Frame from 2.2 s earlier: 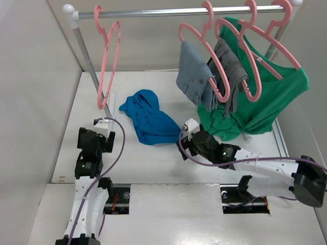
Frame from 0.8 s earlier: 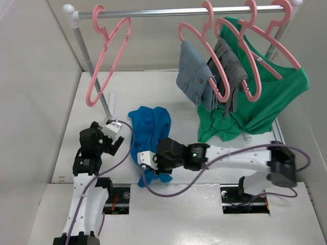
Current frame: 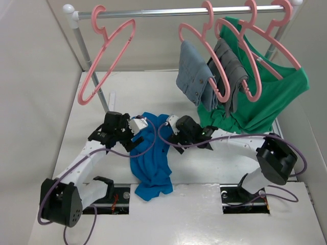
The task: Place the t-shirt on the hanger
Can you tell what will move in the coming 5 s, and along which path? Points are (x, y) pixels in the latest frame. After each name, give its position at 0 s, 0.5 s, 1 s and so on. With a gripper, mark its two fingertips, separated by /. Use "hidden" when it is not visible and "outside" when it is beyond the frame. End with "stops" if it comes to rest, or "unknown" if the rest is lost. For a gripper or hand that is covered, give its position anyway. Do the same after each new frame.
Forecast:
blue t-shirt: (151, 154) (150, 153) (146, 153) stops
pink plastic hanger: (106, 55) (106, 55) (106, 55) (106, 56) (106, 57) (106, 57) (105, 56) (106, 56) (107, 53) (110, 49) (108, 46)
robot's left gripper: (127, 127)/(137, 143) (138, 134)/(139, 137) (110, 137)/(111, 137) (99, 143)/(109, 155) (99, 135)/(112, 145) (100, 137)/(113, 147) (100, 138)/(113, 147) (100, 137)/(113, 146) (100, 137)/(113, 146) (99, 137)/(112, 146) (101, 131)/(115, 140)
robot's right gripper: (175, 148)/(184, 137) (172, 140)/(175, 136) (177, 129)/(177, 129) (162, 133)/(168, 124) (147, 140)/(155, 124) (117, 72)/(140, 53) (86, 71)/(105, 62) (85, 67)/(99, 67) (81, 74)/(91, 77) (89, 78)/(91, 78) (104, 88)/(104, 87)

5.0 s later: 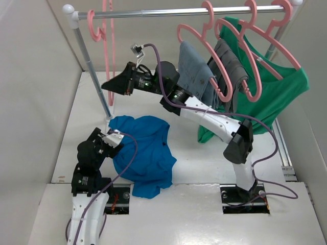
pink plastic hanger: (106, 43) (129, 72) (147, 104) (148, 122) (150, 125) (150, 132) (151, 133) (152, 139) (153, 138) (160, 137) (175, 138)
robot's left gripper: (101, 131)/(115, 140) (117, 130)/(127, 145) (121, 118)/(133, 134) (123, 98)/(130, 116) (134, 109)/(133, 126) (135, 122)/(135, 123) (134, 128)/(134, 130) (134, 133)/(134, 134) (135, 132)/(135, 134) (136, 132)/(136, 134) (132, 116)/(138, 138)
robot's right gripper: (101, 86)/(102, 85) (135, 111)/(135, 109) (164, 140)/(164, 138) (172, 154)/(172, 152) (171, 156)/(171, 154) (173, 157)/(173, 155) (162, 153)/(167, 132) (145, 141)/(150, 121) (146, 145)/(149, 124) (140, 135)/(140, 134) (164, 132)/(165, 131)

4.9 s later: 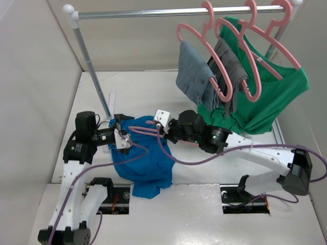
blue t-shirt: (144, 153) (144, 153) (143, 153) (139, 156) (135, 158) (135, 158) (135, 158) (136, 157) stops
pink plastic hanger: (170, 136) (191, 143) (203, 146) (202, 147) (201, 147) (203, 146) (208, 145) (208, 146) (204, 146) (195, 148) (189, 148)
robot's left gripper: (135, 118)/(138, 141) (129, 118)/(138, 135) (141, 133)/(142, 142) (121, 142)/(121, 146) (141, 119)/(146, 131) (149, 121)/(154, 128) (148, 128)/(152, 132) (151, 124)/(152, 125) (154, 119)/(154, 119) (154, 121)/(155, 122) (156, 124)/(156, 125)
robot's right gripper: (157, 132)/(157, 131) (180, 129)/(180, 129) (192, 133)/(192, 132) (191, 135)/(191, 134) (188, 135)/(188, 134) (190, 131)/(190, 131) (196, 130)/(197, 129) (196, 133)/(196, 133) (191, 133)/(192, 132) (181, 138)/(182, 137) (176, 138)/(177, 137)

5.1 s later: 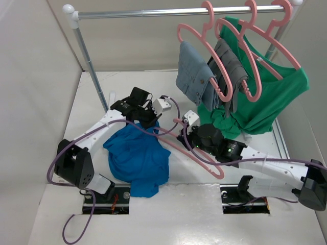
pink plastic hanger: (188, 148) (188, 148) (189, 146) (189, 146) (186, 146) (186, 145) (188, 150) (188, 150) (187, 148) (186, 143) (182, 142)
robot's left gripper: (155, 125)/(156, 125) (163, 125)/(163, 126) (164, 120)/(165, 121) (162, 121)/(163, 122) (166, 130)/(166, 131) (161, 125)/(158, 143) (151, 120)/(152, 141) (146, 126)/(151, 141) (152, 147)/(152, 149) (164, 139)/(163, 141) (169, 138)/(168, 141)
robot's right gripper: (177, 136)/(178, 136) (178, 134)/(178, 134) (177, 131)/(178, 130) (178, 140)/(178, 139) (174, 134)/(174, 133) (174, 139)/(174, 138) (176, 143)/(177, 142) (176, 144)/(176, 143) (176, 145)/(176, 144) (173, 137)/(173, 136) (166, 135)/(166, 134)

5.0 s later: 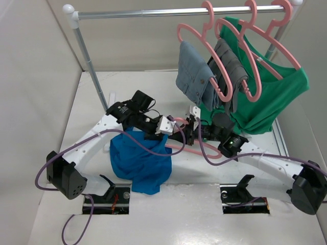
blue t-shirt: (141, 155) (141, 156) (140, 161) (140, 161) (140, 161) (153, 153) (163, 150) (163, 150) (164, 148) (166, 145) (166, 145)
pink plastic hanger: (182, 142) (176, 144) (160, 158) (159, 158) (161, 153) (162, 141) (168, 134) (165, 134) (162, 129) (159, 123) (161, 127)
robot's left gripper: (167, 139)/(167, 141) (166, 138)/(166, 140) (153, 152)/(152, 154) (152, 153)/(151, 154) (153, 150)/(152, 151) (154, 138)/(154, 140) (156, 129)/(156, 131) (148, 131)/(149, 132) (143, 127)/(144, 129) (140, 124)/(141, 126) (141, 126)/(141, 128)
robot's right gripper: (168, 136)/(168, 135) (165, 136)/(165, 134) (172, 144)/(175, 131) (163, 152)/(167, 144) (161, 148)/(161, 148) (191, 139)/(191, 139) (206, 135)/(206, 135) (207, 137)/(207, 137) (204, 134)/(204, 134) (209, 128)/(209, 128) (207, 131)/(207, 131)

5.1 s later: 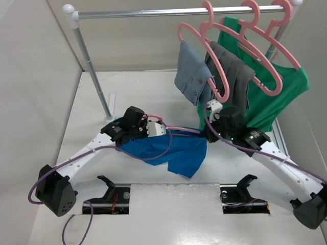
blue t-shirt: (166, 144) (167, 144) (165, 146) (164, 148) (160, 148) (167, 150) (174, 152) (183, 155) (181, 149) (166, 134) (150, 108)
pink plastic hanger: (161, 128) (167, 133) (168, 136) (169, 139) (170, 140) (176, 143) (184, 144) (192, 141) (182, 131) (159, 110) (146, 78)
robot's left gripper: (142, 128)/(142, 130) (150, 134)/(150, 136) (156, 137)/(155, 139) (155, 139)/(155, 141) (157, 140)/(157, 142) (162, 141)/(162, 143) (162, 132)/(162, 134) (141, 103)/(145, 123) (133, 111)/(139, 131) (98, 102)/(120, 113) (112, 103)/(131, 120)
robot's right gripper: (201, 133)/(201, 133) (186, 135)/(188, 134) (180, 146)/(185, 135) (174, 144)/(177, 136) (182, 147)/(188, 131) (181, 148)/(182, 142) (190, 145)/(190, 144) (197, 146)/(198, 145) (195, 135)/(195, 134) (165, 109)/(166, 108) (150, 84)/(151, 83)

